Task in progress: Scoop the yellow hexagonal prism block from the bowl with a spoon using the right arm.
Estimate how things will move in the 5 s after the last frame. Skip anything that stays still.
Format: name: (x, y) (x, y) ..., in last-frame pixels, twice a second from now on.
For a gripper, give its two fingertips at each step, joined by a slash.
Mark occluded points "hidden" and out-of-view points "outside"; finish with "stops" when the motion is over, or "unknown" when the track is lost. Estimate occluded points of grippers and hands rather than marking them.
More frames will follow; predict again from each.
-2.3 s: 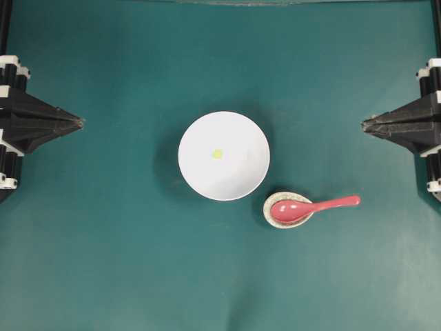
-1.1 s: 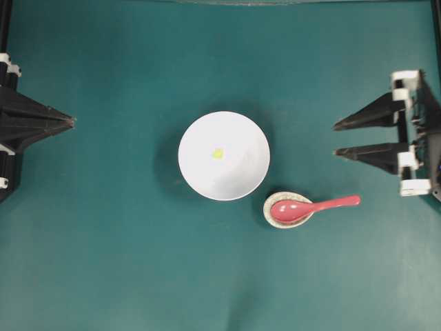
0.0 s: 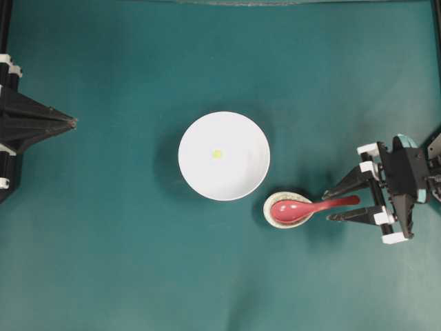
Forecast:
red spoon: (310, 208) (310, 208) (310, 208) (309, 207) (307, 208) (296, 195) (277, 177) (291, 182) (308, 191) (313, 200) (311, 204)
robot's left gripper: (67, 110)/(67, 118) (68, 110)/(67, 118) (67, 110)/(67, 118) (68, 110)/(67, 118) (68, 111)/(68, 118) (68, 111)/(67, 118) (72, 112)/(71, 120) (81, 116)/(81, 123) (79, 115)/(78, 123) stops
robot's right gripper: (335, 225)/(326, 188) (338, 223)/(329, 187) (328, 221)/(321, 185) (326, 215)/(322, 192) (326, 216)/(321, 193) (316, 212)/(312, 188) (297, 188)/(297, 165) (302, 189)/(301, 171) (328, 207)/(327, 190) (331, 214)/(331, 198) (329, 221)/(329, 195)

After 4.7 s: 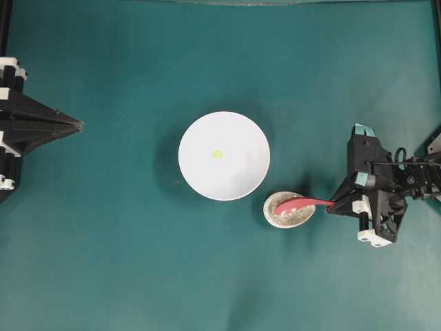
red spoon: (311, 203) (310, 205) (308, 206) (307, 208) (307, 208) (307, 208) (307, 208) (306, 208) (298, 199) (284, 182) (270, 165)
robot's right gripper: (329, 215)/(329, 200) (329, 226)/(329, 190) (324, 227)/(319, 189) (328, 218)/(322, 180) (327, 218)/(323, 180) (326, 225)/(322, 187) (328, 226)/(324, 188) (326, 218)/(323, 194) (327, 217)/(325, 192) (314, 200)/(313, 174) (288, 173)/(289, 149)

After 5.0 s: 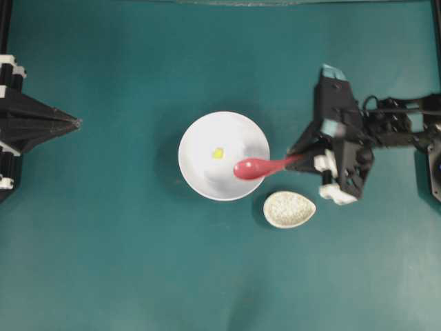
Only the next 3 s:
red spoon: (270, 165) (255, 157) (245, 155) (224, 147) (219, 144) (228, 132) (258, 126)
yellow hexagonal block: (217, 154) (217, 154) (214, 153) (194, 146) (190, 144) (198, 133) (234, 126)
robot's right gripper: (289, 174)/(289, 149) (268, 162)/(269, 139) (256, 160)/(258, 137) (237, 153)/(239, 130) (232, 150)/(235, 126) (240, 142)/(243, 118) (280, 138)/(283, 110)

